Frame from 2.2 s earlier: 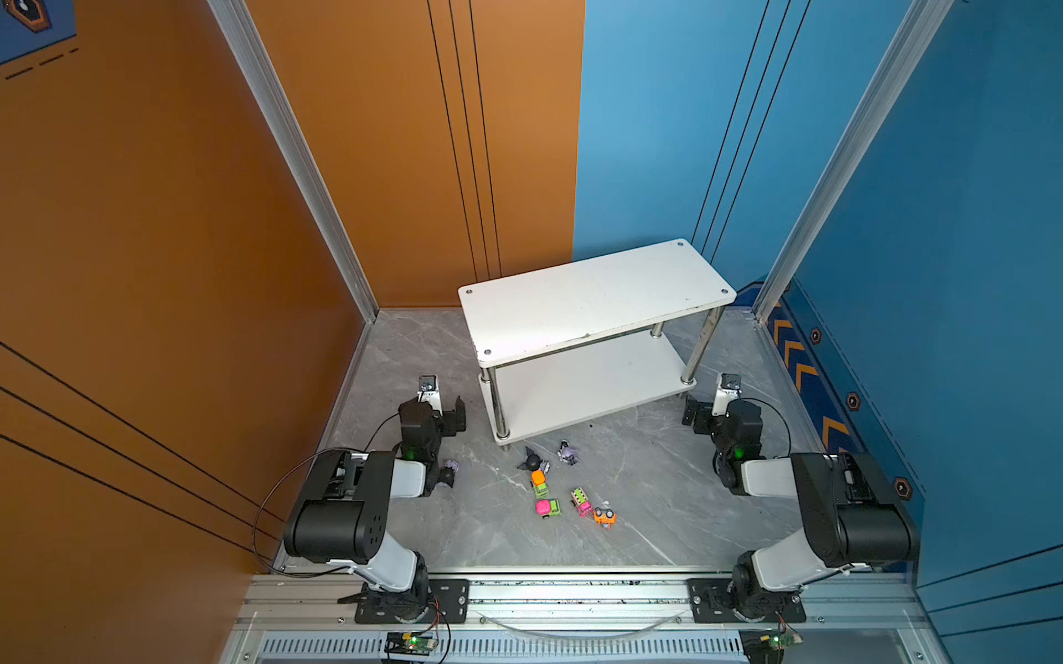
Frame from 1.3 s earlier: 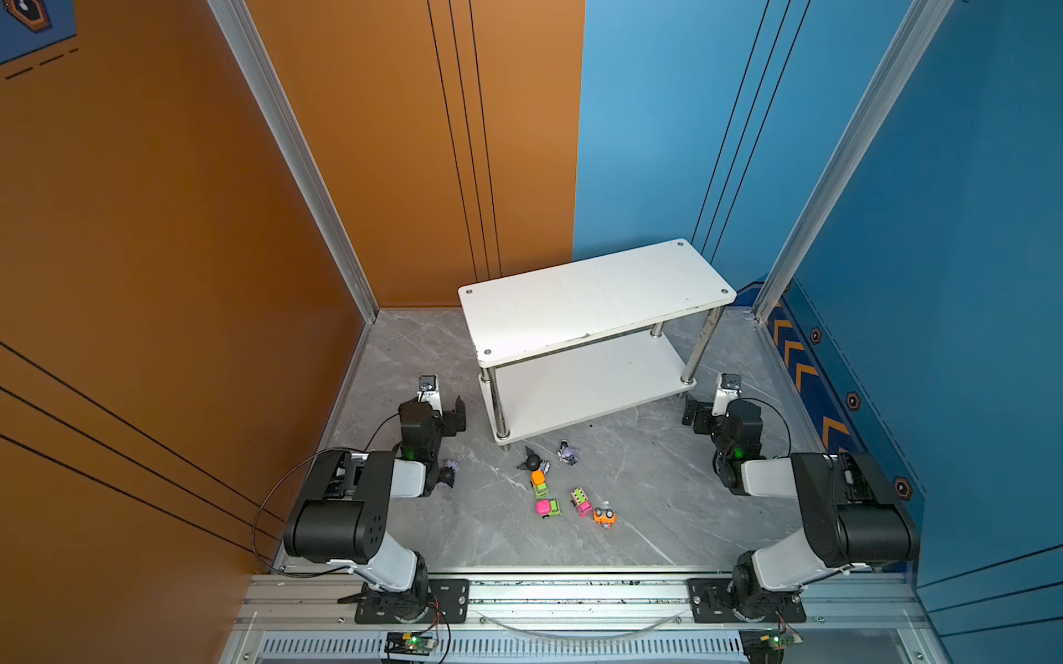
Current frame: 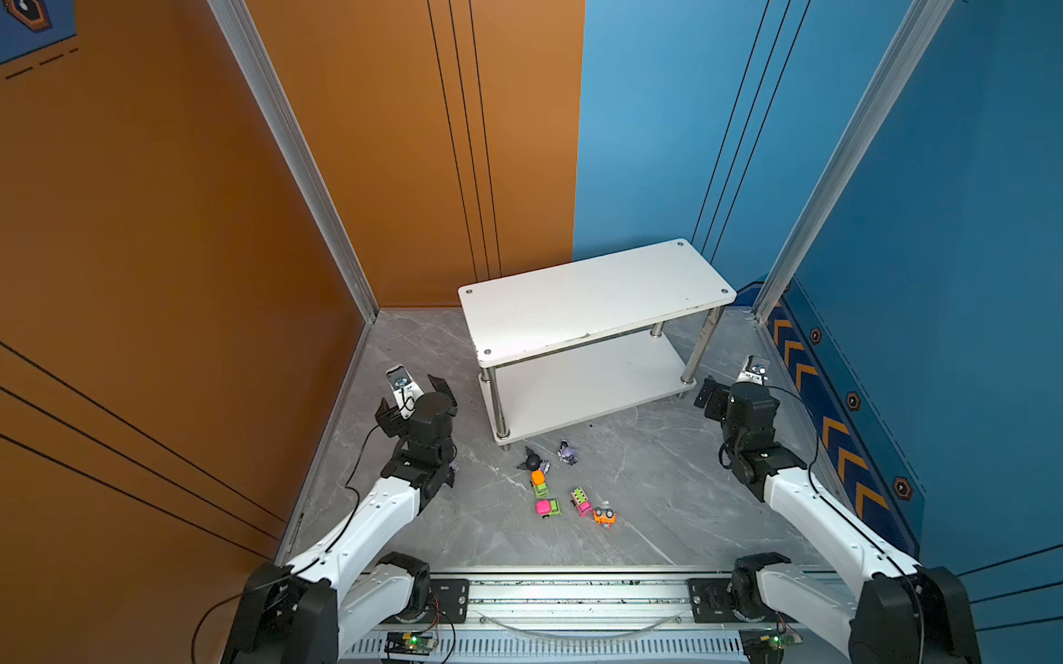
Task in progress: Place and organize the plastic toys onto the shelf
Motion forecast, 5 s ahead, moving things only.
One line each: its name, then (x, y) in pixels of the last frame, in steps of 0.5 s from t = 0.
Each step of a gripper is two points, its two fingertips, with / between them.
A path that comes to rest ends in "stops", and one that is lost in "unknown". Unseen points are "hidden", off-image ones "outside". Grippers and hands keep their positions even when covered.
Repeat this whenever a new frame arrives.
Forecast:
white two-tier shelf: (593, 337) (593, 337) (591, 334) (591, 326) (590, 321) (591, 309) stops
robot's left gripper: (387, 399)/(429, 378) (433, 422)/(465, 410) (477, 440)/(509, 438) (477, 403)/(505, 400) (473, 376)/(496, 372) (475, 347)/(496, 341) (477, 340)/(499, 334) (465, 351)/(495, 341) (460, 387)/(492, 380) (467, 401)/(497, 394) (486, 397)/(517, 395)
robot's right gripper: (709, 379)/(754, 392) (689, 364)/(720, 370) (685, 352)/(711, 357) (689, 347)/(706, 350) (668, 351)/(681, 352) (682, 357)/(715, 364) (655, 366)/(690, 369) (610, 417)/(645, 409) (573, 458)/(588, 448) (553, 452)/(566, 443) (563, 452)/(586, 441)

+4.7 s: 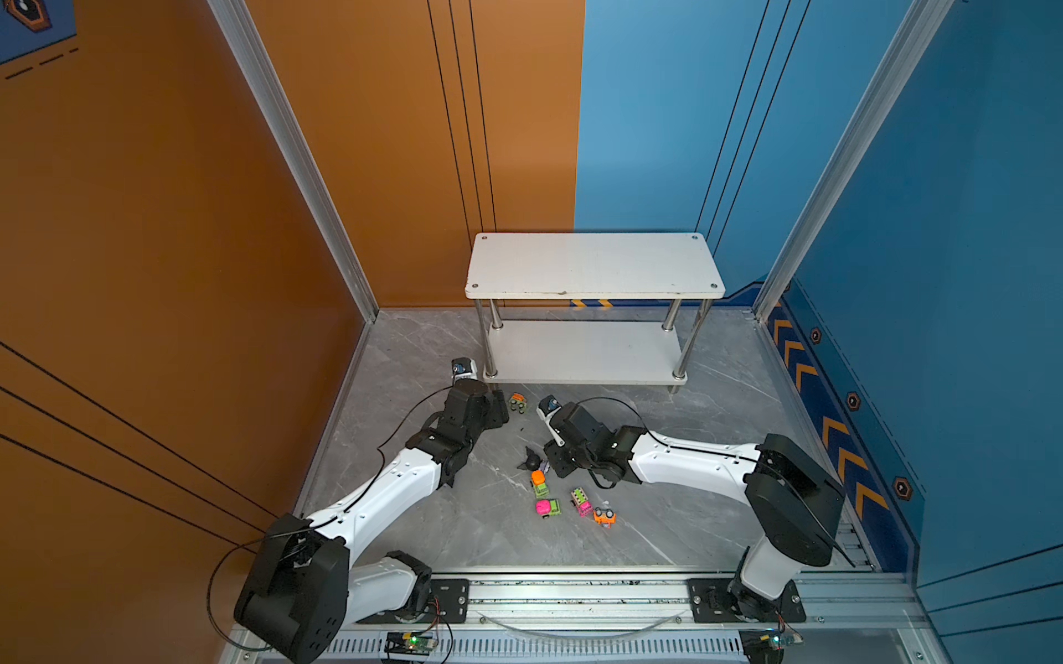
small purple figurine: hidden (566, 452) hidden hidden hidden hidden (550, 431) (550, 428) hidden hidden hidden
robot's left gripper: (473, 400)/(503, 395) (487, 397)/(517, 395) (489, 401)/(519, 399) (490, 404)/(520, 402) (499, 401)/(524, 399) (500, 399)/(526, 395) (500, 398)/(527, 395) (494, 396)/(523, 391) (486, 397)/(517, 392) stops
robot's right gripper: (546, 451)/(559, 443) (565, 461)/(583, 452) (552, 457)/(562, 451) (537, 455)/(547, 449) (553, 470)/(554, 470) (562, 460)/(563, 460) (561, 428)/(562, 428) (562, 431)/(585, 422) (539, 437)/(564, 427) (542, 430)/(556, 425) (547, 433)/(559, 427)

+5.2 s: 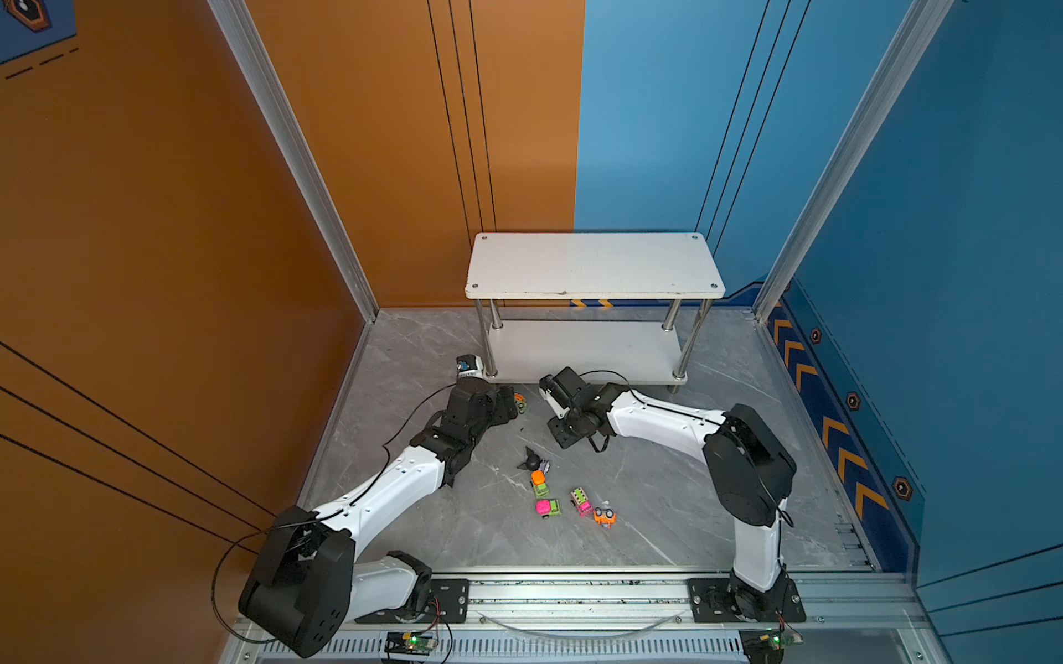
robot's right gripper: (556, 433)/(567, 426) (597, 411)/(608, 401) (633, 388)/(645, 381) (644, 376)/(657, 370) (643, 374)/(656, 368) (643, 374)/(657, 368) (638, 371)/(650, 365) (635, 369)/(653, 361) (638, 372)/(657, 363) (636, 376)/(654, 369) (650, 376)/(651, 376)

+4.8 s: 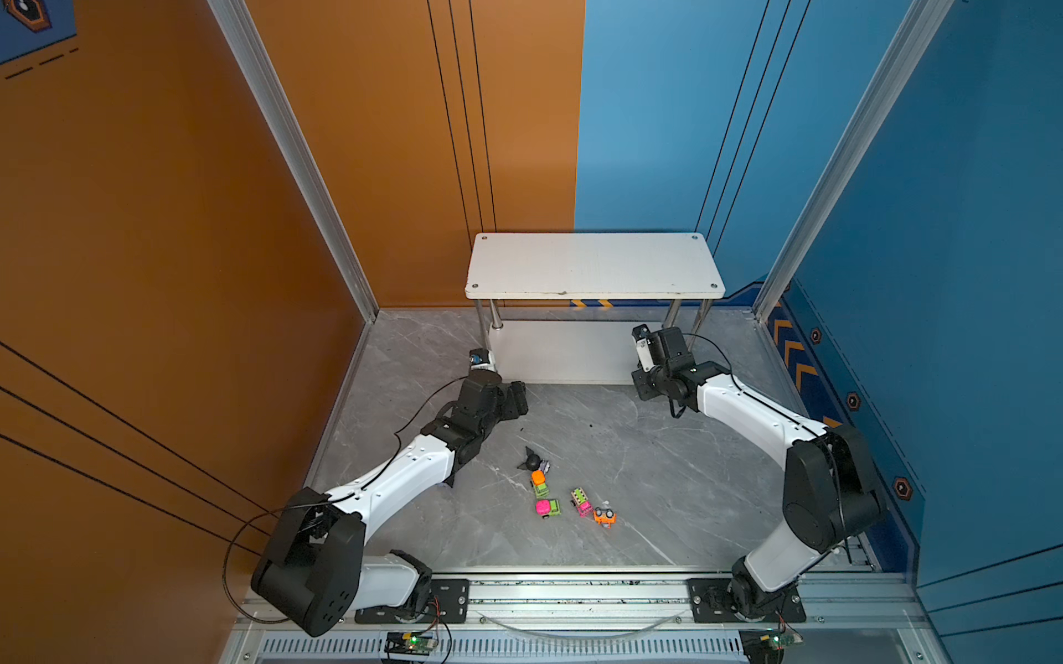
robot's left gripper: (493, 391)/(525, 386) (493, 391)/(525, 387) (493, 394)/(525, 390) (495, 394)/(527, 390) (495, 395)/(527, 390) (500, 394)/(530, 391) (505, 414)/(528, 411) (506, 445)/(525, 442) (455, 459)/(479, 448) (459, 467)/(479, 458) (453, 466)/(473, 455)
robot's right gripper: (645, 375)/(646, 375) (657, 373)/(658, 373) (656, 368)/(656, 368) (655, 366)/(656, 366) (655, 360)/(656, 360) (661, 367)/(662, 366) (636, 403)/(640, 401) (576, 469)/(582, 463) (550, 471)/(553, 466) (546, 470)/(547, 470) (551, 435)/(551, 434)

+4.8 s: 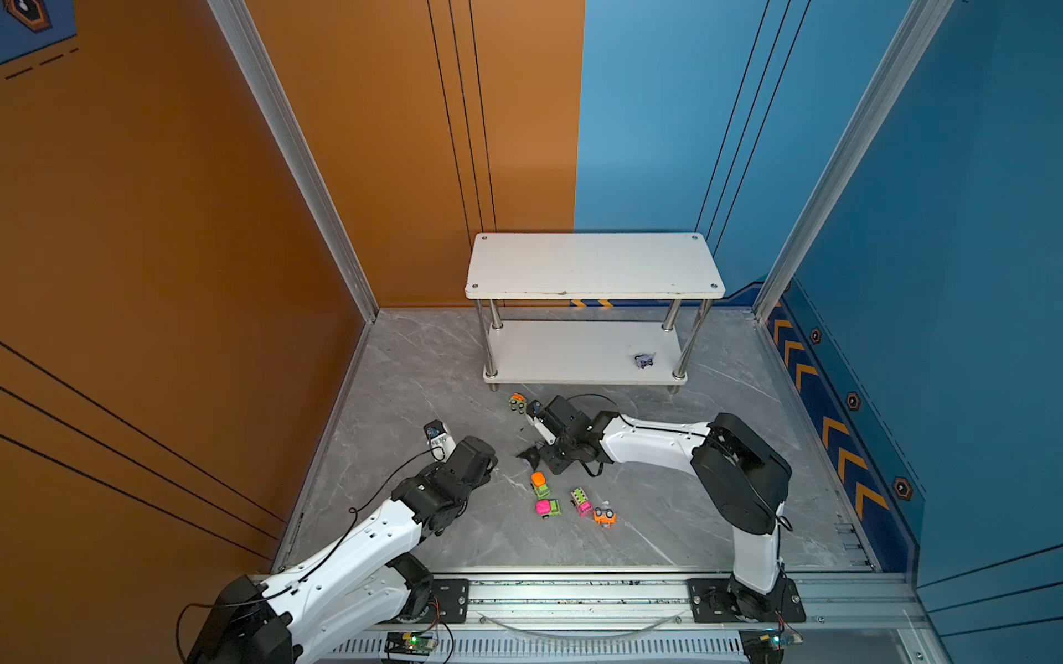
robot's left gripper: (456, 466)/(476, 456) (450, 465)/(472, 453) (470, 461)/(492, 451) (476, 450)/(497, 439) (475, 449)/(496, 439) stops
robot's right gripper: (549, 452)/(550, 452) (539, 459)/(548, 451) (535, 470)/(549, 455) (534, 469)/(550, 451) (524, 478)/(541, 453) (520, 458)/(534, 435) (525, 444)/(534, 430) (534, 449)/(539, 439) (537, 459)/(546, 444) (544, 455)/(557, 436) (551, 449)/(564, 436)

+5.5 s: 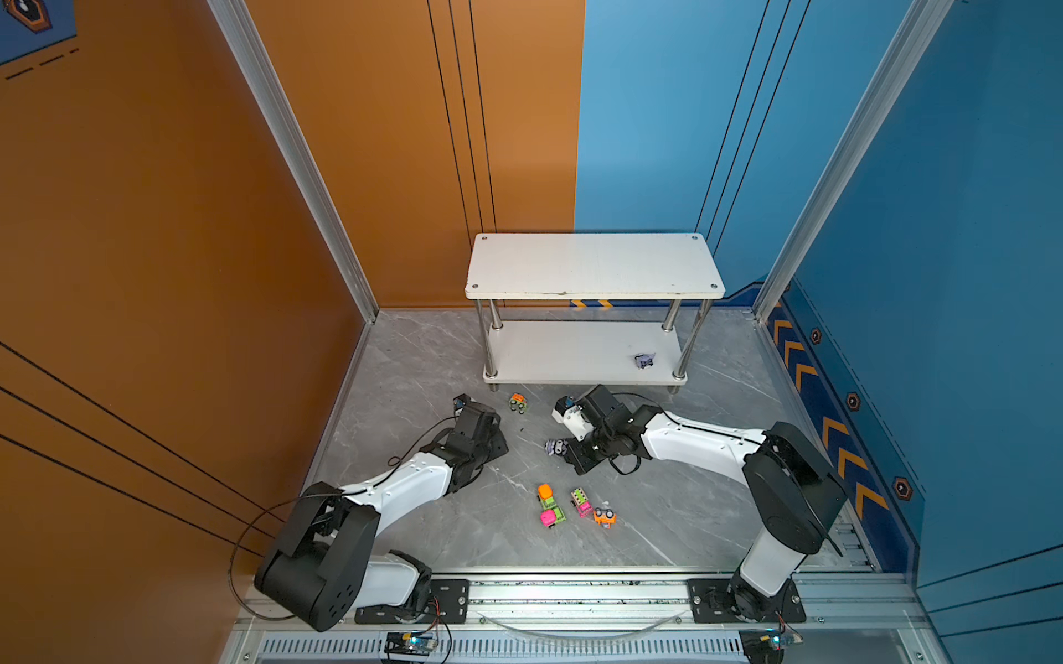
black pointy-eared figurine: (558, 447) (560, 445) (563, 443) (563, 443) hidden hidden hidden (545, 416) (555, 401) (556, 393) (540, 407)
robot's left gripper: (489, 442)/(502, 437) (530, 427)/(544, 423) (537, 429)/(550, 425) (527, 426)/(540, 421) (500, 433)/(515, 428) (476, 441)/(491, 435) (448, 455)/(469, 445) (457, 453)/(495, 442) (464, 447)/(502, 440) (483, 434)/(518, 428) (518, 416)/(543, 414)
robot's right gripper: (567, 459)/(567, 459) (571, 458)/(572, 458) (571, 426)/(571, 426) (562, 431)/(582, 423) (553, 453)/(570, 444) (552, 447)/(562, 442) (550, 431)/(560, 426) (546, 426)/(555, 419) (565, 402)/(575, 397) (552, 407)/(560, 401) (535, 424)/(543, 416)

